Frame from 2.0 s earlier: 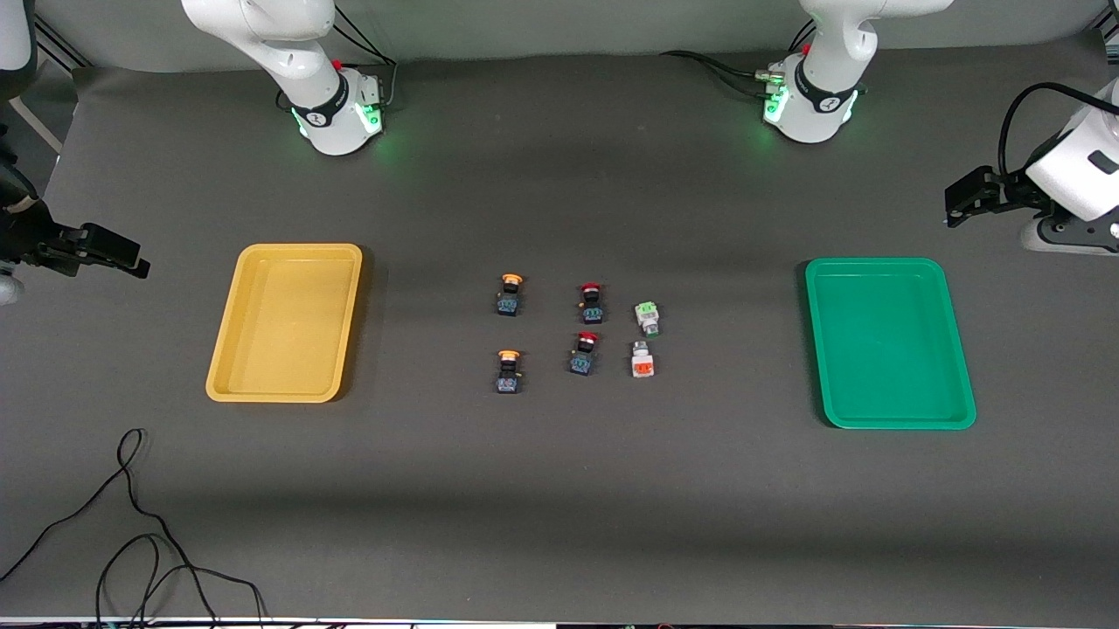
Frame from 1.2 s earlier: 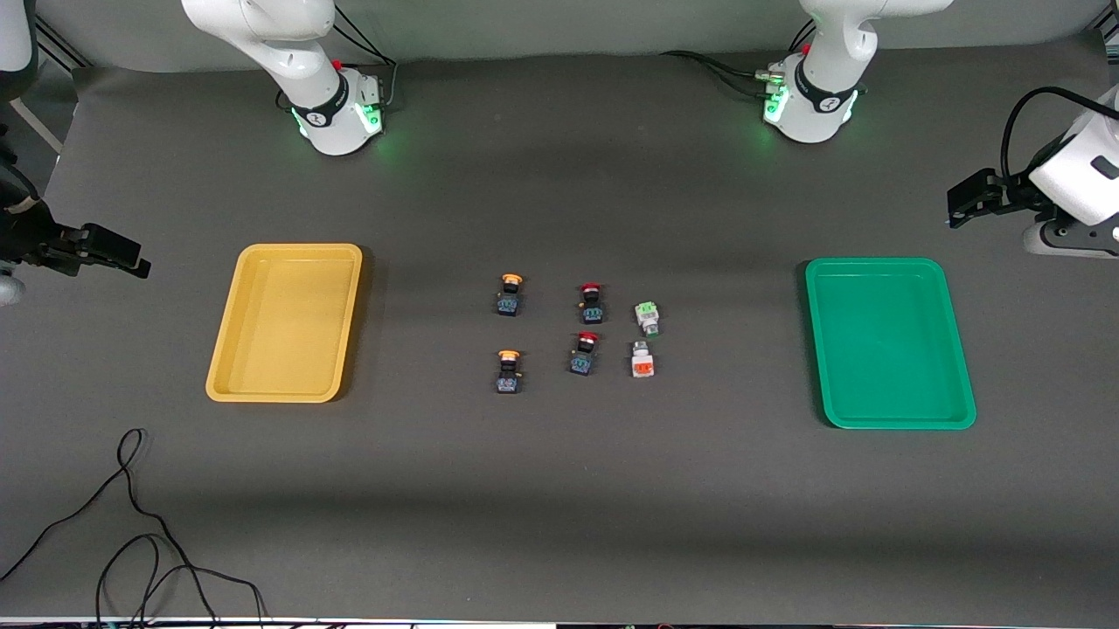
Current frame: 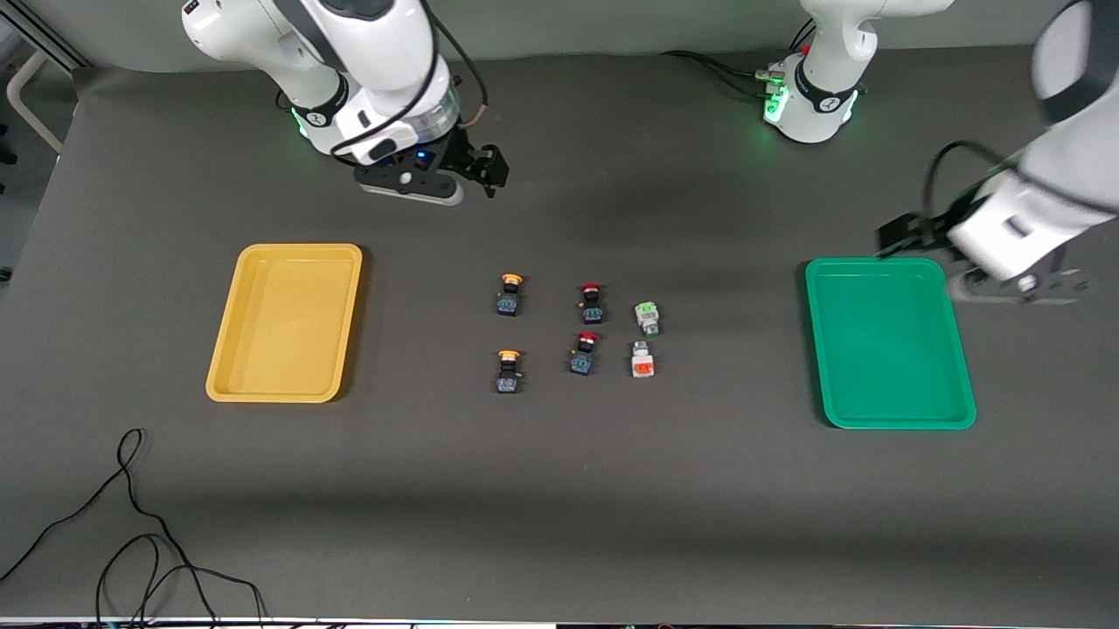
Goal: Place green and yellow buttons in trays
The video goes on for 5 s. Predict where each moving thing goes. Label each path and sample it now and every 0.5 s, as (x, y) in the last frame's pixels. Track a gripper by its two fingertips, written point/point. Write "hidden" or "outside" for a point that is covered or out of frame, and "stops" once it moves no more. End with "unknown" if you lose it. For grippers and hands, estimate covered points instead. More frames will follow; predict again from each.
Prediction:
yellow-capped black button: (509, 294) (509, 294) (509, 294) (512, 293) (515, 293) (457, 300) (338, 314) (219, 327) (221, 336) (254, 341) (257, 342)
robot's left gripper: (887, 252)/(954, 253) (733, 309)/(789, 304) (681, 325)/(729, 320) (646, 320)/(689, 313) (647, 320)/(691, 311) (648, 321)/(692, 311) (632, 315)/(674, 306) (631, 316)/(664, 308) (636, 315)/(654, 310) (711, 305)/(734, 301) (840, 317)/(865, 318)
robot's right gripper: (431, 183)/(488, 193) (454, 234)/(503, 244) (476, 284)/(520, 292) (480, 299)/(522, 305) (493, 304)/(511, 307) (485, 298)/(505, 302) (372, 319)/(396, 318) (210, 345)/(233, 339) (225, 349)/(245, 344) (242, 351)/(265, 345) (191, 356)/(237, 343)

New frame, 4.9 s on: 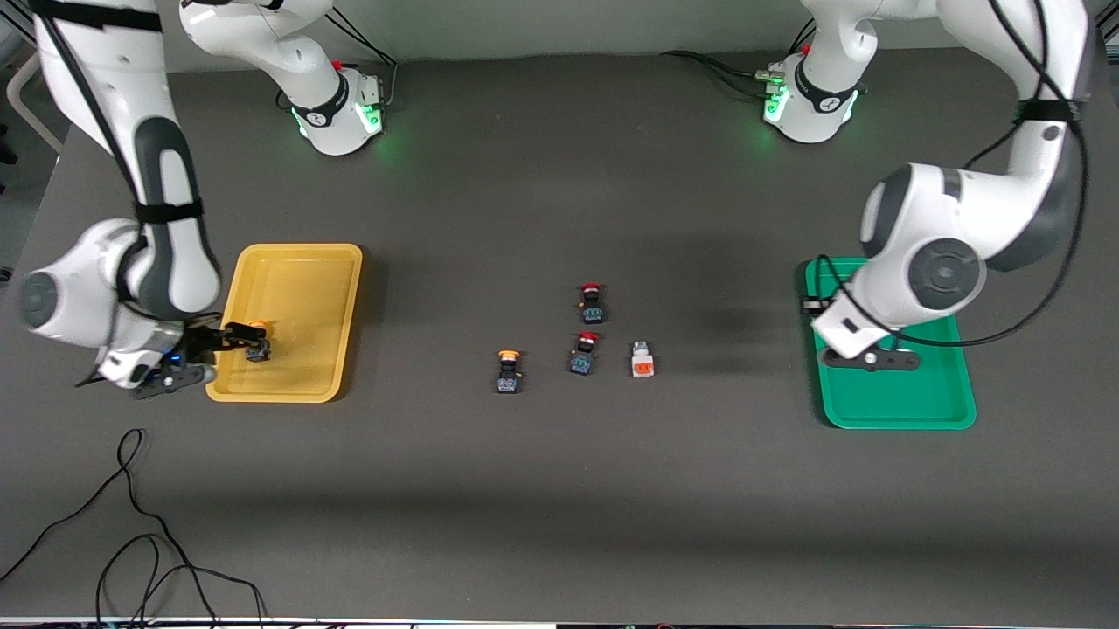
yellow-capped black button: (507, 370) (507, 370) (508, 371) (510, 372) (510, 369) (500, 352) (490, 336) (408, 333) (303, 334) (296, 333) (314, 332)
robot's left gripper: (818, 314)/(842, 314) (919, 325)/(942, 329) (921, 333)/(942, 338) (917, 335)/(938, 338) (912, 335)/(933, 336) (901, 333)/(948, 335) (829, 325)/(878, 327) (686, 336)/(733, 331) (639, 362)/(683, 358) (631, 364)/(673, 359) (628, 362)/(667, 357)
robot's right gripper: (214, 359)/(256, 346) (186, 351)/(242, 339) (391, 340)/(447, 343) (467, 373)/(518, 377) (481, 382)/(526, 385) (498, 385)/(519, 386) (490, 360)/(511, 360) (342, 352)/(366, 346) (264, 355)/(284, 348) (293, 343)/(311, 337) (289, 351)/(329, 338)

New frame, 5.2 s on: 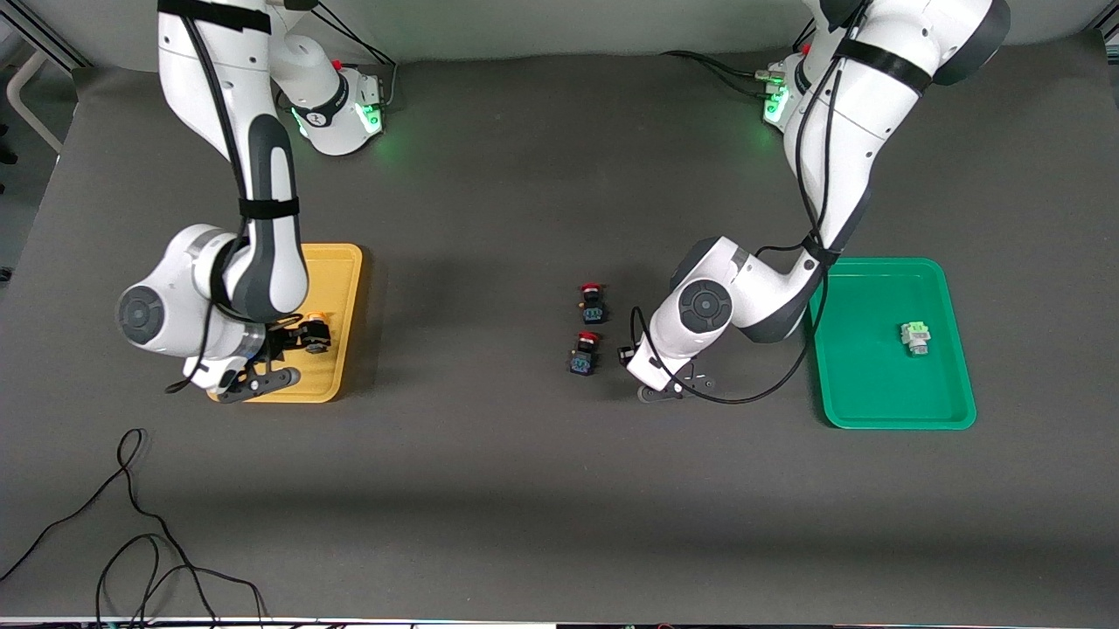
robot's left gripper: (633, 364)/(656, 360) (648, 366)/(668, 363) (769, 346)/(794, 346) (883, 342)/(907, 345) (852, 337)/(873, 340) (847, 336)/(881, 341) (882, 333)/(937, 338) (978, 257)/(1062, 260) (981, 252)/(1066, 256) (962, 248)/(1049, 252) (947, 228)/(1029, 231)
robot's right gripper: (281, 355)/(325, 341) (234, 340)/(286, 327) (183, 313)/(245, 306) (103, 278)/(167, 273) (88, 262)/(152, 259) (90, 262)/(153, 259) (85, 263)/(150, 261) stops

